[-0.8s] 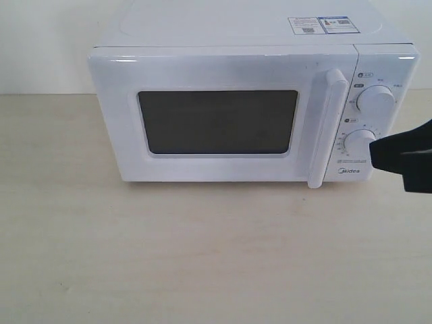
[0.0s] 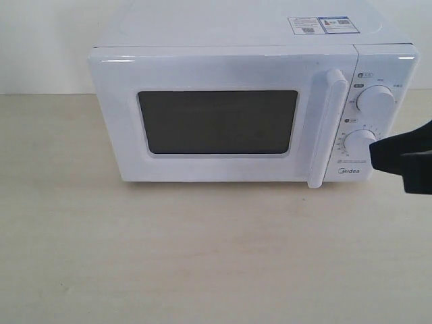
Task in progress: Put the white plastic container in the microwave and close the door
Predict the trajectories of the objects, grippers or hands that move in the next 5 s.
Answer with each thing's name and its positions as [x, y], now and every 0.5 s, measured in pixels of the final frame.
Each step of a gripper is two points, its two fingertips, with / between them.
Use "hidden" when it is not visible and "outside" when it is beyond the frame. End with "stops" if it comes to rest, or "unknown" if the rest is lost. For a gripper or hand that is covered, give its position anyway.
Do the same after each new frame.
robot's right gripper: [373, 152]/[373, 152] [373, 152]/[373, 152] [373, 152]/[373, 152] [372, 152]/[373, 152] [377, 151]/[377, 151] outside outside outside stops

